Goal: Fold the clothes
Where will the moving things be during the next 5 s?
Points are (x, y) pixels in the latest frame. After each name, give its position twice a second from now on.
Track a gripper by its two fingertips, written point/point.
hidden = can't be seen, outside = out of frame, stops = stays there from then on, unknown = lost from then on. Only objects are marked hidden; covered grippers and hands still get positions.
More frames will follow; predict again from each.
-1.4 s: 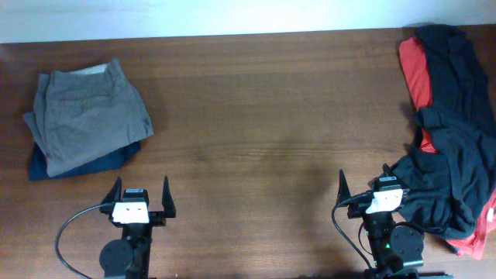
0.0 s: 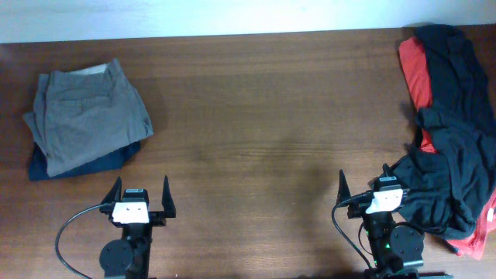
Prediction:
dark green Nike T-shirt: (454, 139) (454, 139) (454, 139) (454, 139) (454, 139) (454, 139) (453, 139) (452, 139) (450, 139) (443, 130) (412, 98)
robot's left gripper: (120, 180)/(163, 178) (120, 180)/(163, 178) (120, 180)/(163, 178) (120, 180)/(163, 178) (120, 180)/(163, 178) (120, 170)/(163, 170) (130, 141)/(171, 143) (139, 139)/(178, 144) stops
robot's right gripper: (343, 171)/(384, 165) (343, 171)/(384, 165) (343, 171)/(384, 165) (343, 171)/(384, 165) (343, 171)/(384, 165) (349, 172)/(389, 170) (349, 144)/(391, 145) (390, 173)/(426, 192) (386, 179)/(410, 191) (392, 184)/(393, 184) (295, 123)/(300, 122)

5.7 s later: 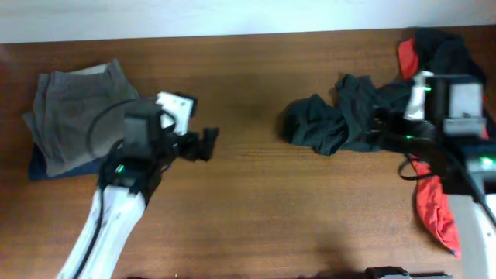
dark green Nike T-shirt: (390, 105) (390, 105) (390, 105) (337, 98) (286, 97) (235, 96) (236, 107) (238, 135) stops
robot's left gripper: (177, 121)/(213, 131) (272, 126)/(299, 145) (304, 132)/(304, 132) (215, 80)/(215, 80) (147, 79)/(184, 81) (179, 87)/(212, 91) (197, 101)/(197, 101) (188, 157)/(195, 156) (194, 123)/(213, 123) (217, 139)/(217, 139) (194, 140)/(194, 140)
robot's right gripper: (370, 121)/(412, 130) (402, 137)/(448, 156) (401, 139)/(448, 157) (401, 140)/(447, 157) (400, 141)/(446, 158) (398, 142)/(444, 159) (397, 142)/(443, 159) (397, 142)/(443, 159) (397, 142)/(443, 159) (397, 142)/(443, 159) (355, 127)/(391, 133)

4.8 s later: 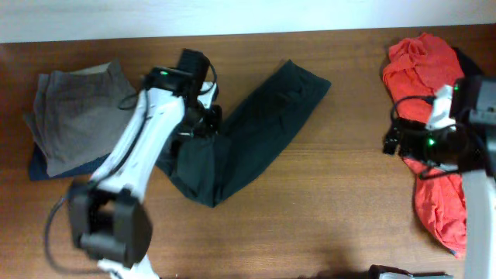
dark green Nike T-shirt: (239, 139) (238, 136) (234, 132) (234, 132) (235, 128) (267, 97) (283, 117) (266, 128) (262, 129) stops
robot's left gripper: (209, 134)/(209, 134) (173, 155)/(173, 155) (146, 150)/(146, 150) (146, 150)/(146, 150) (146, 139)/(146, 139) (81, 45)/(81, 45) (124, 88)/(124, 88) (125, 87)/(125, 87) (130, 90)/(130, 90) stops
robot's right gripper: (383, 138)/(426, 151) (303, 110)/(332, 108) (279, 102)/(305, 103) (281, 96)/(307, 97) (299, 98)/(300, 98) (405, 34)/(407, 35) (404, 52)/(408, 53) (368, 99)/(394, 104) (311, 178)/(333, 174) (305, 188)/(325, 185) (323, 179)/(324, 179)

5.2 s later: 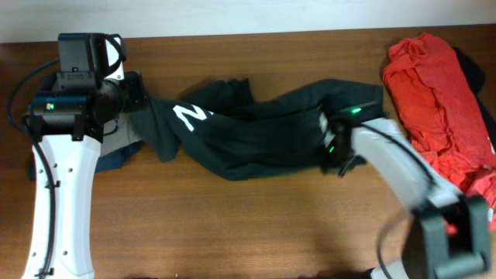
robot's right gripper: (333, 167)/(335, 167) (359, 143)/(369, 143) (322, 175)/(340, 173) (318, 168)/(335, 166) (328, 178)/(328, 178) (356, 111)/(357, 111) (348, 143)/(364, 144) (340, 156)/(356, 158) (343, 144)/(358, 147) (351, 142)/(366, 145) (349, 147)/(364, 150)

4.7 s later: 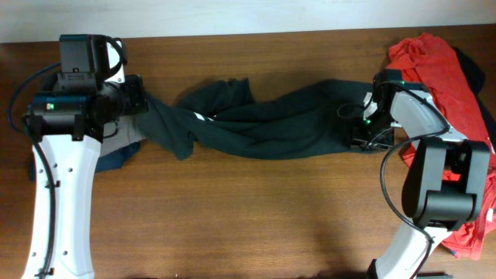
dark green Nike T-shirt: (263, 121) (263, 121) (263, 122) (265, 122) (265, 109) (260, 127) (254, 127) (249, 43) (265, 96) (271, 122) (270, 125)
robot's left gripper: (130, 95)/(130, 95) (130, 95)/(130, 95) (130, 96)/(130, 96) (130, 95)/(130, 95) (107, 75)/(107, 75) (37, 101)/(37, 101) (111, 27)/(111, 27) outside (156, 107)/(156, 107) (164, 169)/(164, 169) (161, 200)/(161, 200)
robot's right gripper: (350, 146)/(365, 149) (349, 147)/(363, 149) (354, 148)/(358, 149) (365, 135)/(365, 135) (435, 79)/(435, 79) outside (415, 49)/(415, 50) (463, 26)/(463, 26) (415, 107)/(416, 107) (400, 153)/(400, 153) (403, 189)/(403, 189)

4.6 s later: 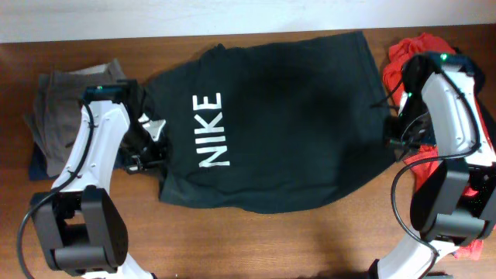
robot's left gripper: (165, 177)/(165, 177) (157, 203)/(157, 203) (139, 165)/(139, 165) (142, 142)/(142, 142) (147, 140)/(147, 140) (144, 132)/(147, 131) (145, 156)/(150, 155) (153, 167)/(158, 165) (159, 179)/(165, 177) (153, 177)/(161, 174) (163, 179)/(163, 179)
robot's right gripper: (397, 160)/(397, 160) (410, 193)/(411, 193) (421, 167)/(421, 167) (401, 136)/(401, 136) (381, 123)/(382, 123) (386, 121)/(393, 123) (381, 134)/(394, 138) (374, 148)/(386, 151) stops

